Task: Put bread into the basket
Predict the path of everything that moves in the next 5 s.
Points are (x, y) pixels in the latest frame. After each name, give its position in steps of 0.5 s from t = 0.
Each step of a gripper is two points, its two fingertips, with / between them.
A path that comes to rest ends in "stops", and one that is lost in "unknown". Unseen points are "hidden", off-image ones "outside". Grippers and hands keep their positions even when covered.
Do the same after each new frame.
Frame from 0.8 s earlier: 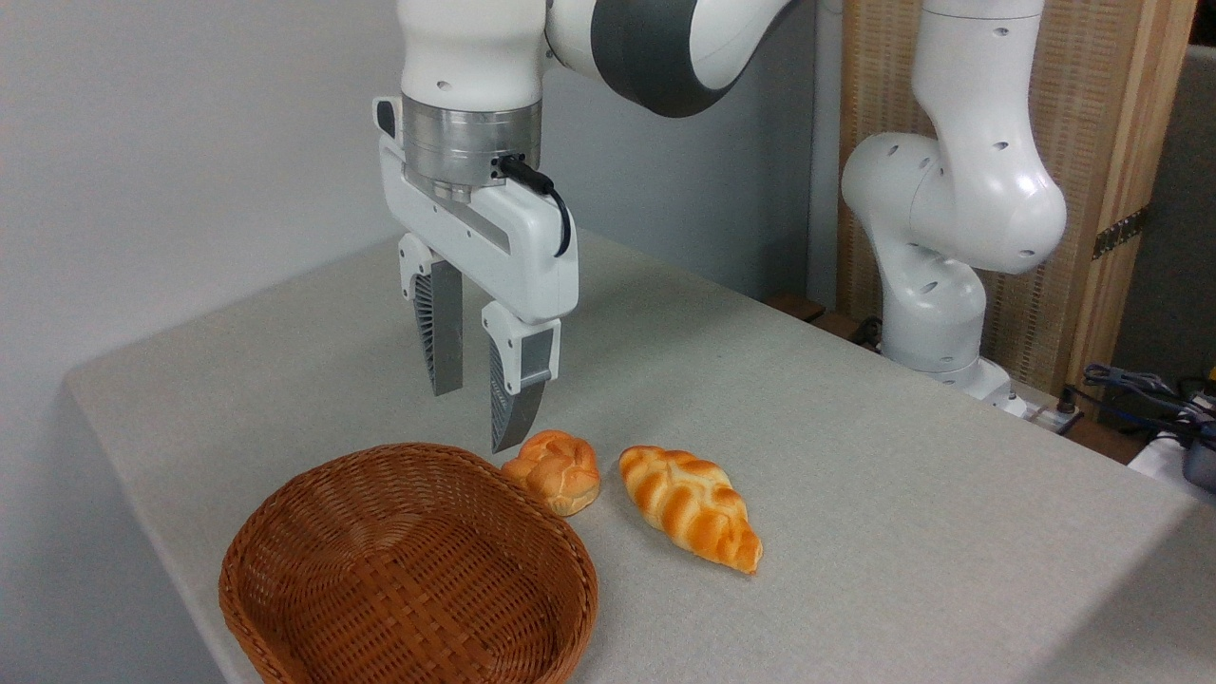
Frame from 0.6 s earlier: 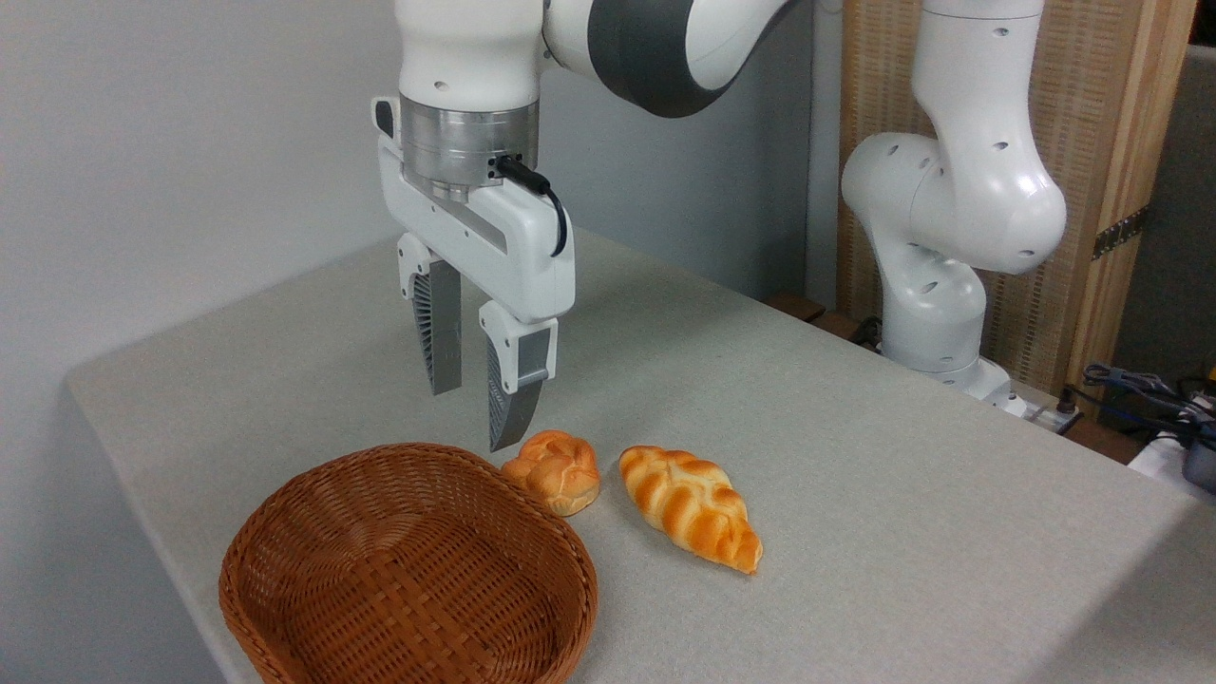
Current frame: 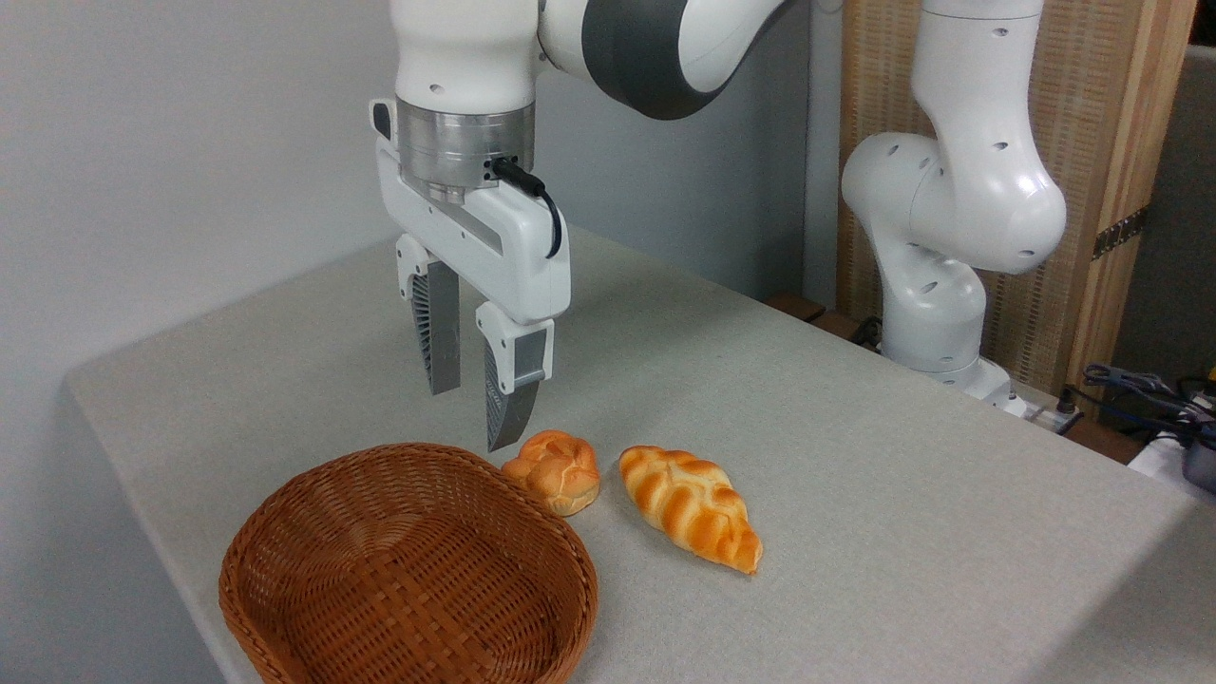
round bread roll: (553, 473) (553, 473) (553, 473) (553, 473) (553, 473) (553, 473) (553, 473) (553, 473) (553, 473) (521, 443) (464, 411)
robot gripper: (445, 389)/(504, 447) (447, 395)/(504, 452) (436, 390)/(497, 447) (435, 393)/(496, 450) (470, 403)/(527, 456) (512, 418)/(559, 466) (529, 432)/(568, 475) (535, 443)/(571, 482) (542, 454)/(573, 489) (513, 426)/(540, 454) (458, 391)/(483, 419)

